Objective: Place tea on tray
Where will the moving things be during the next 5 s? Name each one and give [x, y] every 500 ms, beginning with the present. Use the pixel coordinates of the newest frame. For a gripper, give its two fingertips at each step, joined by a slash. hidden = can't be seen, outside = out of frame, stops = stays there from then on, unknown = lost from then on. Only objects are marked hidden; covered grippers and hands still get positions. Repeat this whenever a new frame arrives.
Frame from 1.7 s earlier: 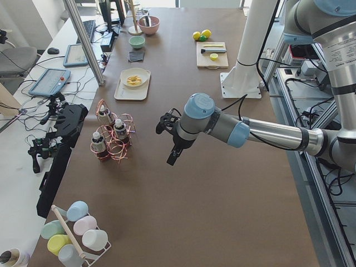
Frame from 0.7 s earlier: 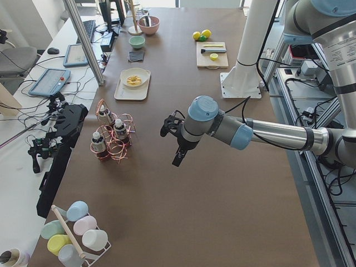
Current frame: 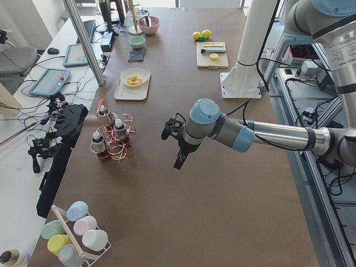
robot's left gripper: [177, 167]/[184, 150] [177, 166]/[185, 150] [176, 166]/[184, 149] [159, 152]/[168, 136] [139, 131]/[147, 118] [127, 126]/[134, 115] [119, 125]/[126, 115] [118, 126]/[125, 117] [119, 127]/[124, 120] [116, 128]/[121, 121] [117, 127]/[120, 122]

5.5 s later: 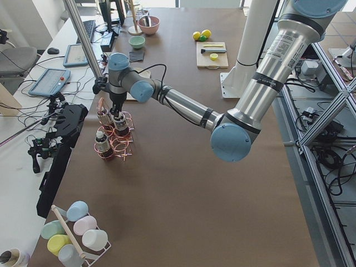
tea bottle with white cap: [121, 123] [120, 105] [120, 87] [135, 77] [156, 74] [169, 73] [179, 73] [181, 74] [183, 74] stops
tea bottle with white cap: [103, 145] [107, 145] [110, 144] stops
robot's left gripper: [118, 118]/[120, 114] [111, 87]/[113, 82] [114, 67]/[116, 63] [131, 68]/[132, 64] [155, 64]/[155, 61] [172, 67]/[172, 64] [179, 63]/[179, 60] [182, 63]/[182, 60] [183, 64]/[184, 61] stops

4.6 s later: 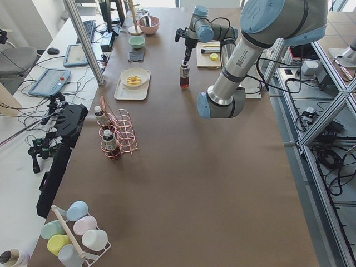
robot's left gripper: [185, 65]/[185, 62] [185, 66]/[186, 62] [185, 64]/[186, 56] [176, 70]/[180, 61] [169, 86]/[175, 77] [155, 112]/[164, 102] [151, 133]/[162, 122] [150, 141]/[162, 130] stops
robot's right gripper: outside outside outside [177, 2]/outside [176, 13]/[176, 11] [183, 33]/[184, 30] [193, 46]/[193, 40] [192, 57]/[193, 50] [187, 64]/[188, 57] [183, 67]/[183, 60] [185, 67]/[185, 60]

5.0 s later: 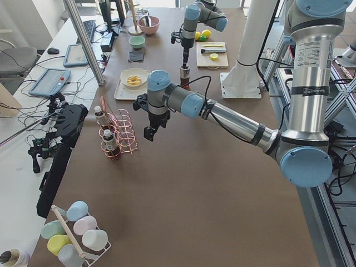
tea bottle with white cap: [185, 76] [184, 76] [184, 75] [175, 72] [153, 71] [142, 74] [133, 78] [130, 80] stops
robot's left gripper: [152, 140]/[163, 128] [150, 141]/[162, 128] [150, 141]/[162, 129] [150, 141]/[162, 129] [150, 145]/[161, 131] [153, 154]/[162, 138] [156, 157]/[165, 140] [157, 158]/[166, 141] stops
robot's right gripper: [185, 67]/[185, 60] [185, 66]/[185, 61] [184, 65]/[185, 63] [174, 61]/[175, 58] [154, 58]/[155, 54] [134, 62]/[135, 59] [128, 68]/[129, 65] [128, 70]/[130, 67] [129, 71]/[130, 67] [128, 71]/[130, 65] [128, 58]/[130, 51]

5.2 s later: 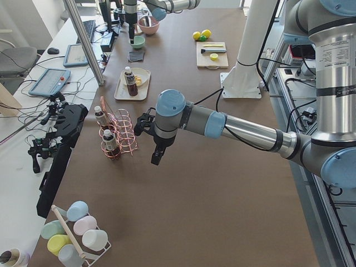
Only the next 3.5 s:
robot's left gripper: [157, 162]/[165, 145] [157, 163]/[165, 146] [161, 167]/[168, 149] [172, 177]/[178, 158] [176, 187]/[182, 168] [175, 191]/[182, 172] stops
robot's right gripper: [133, 46]/[133, 39] [142, 19]/[140, 14] outside outside outside stops

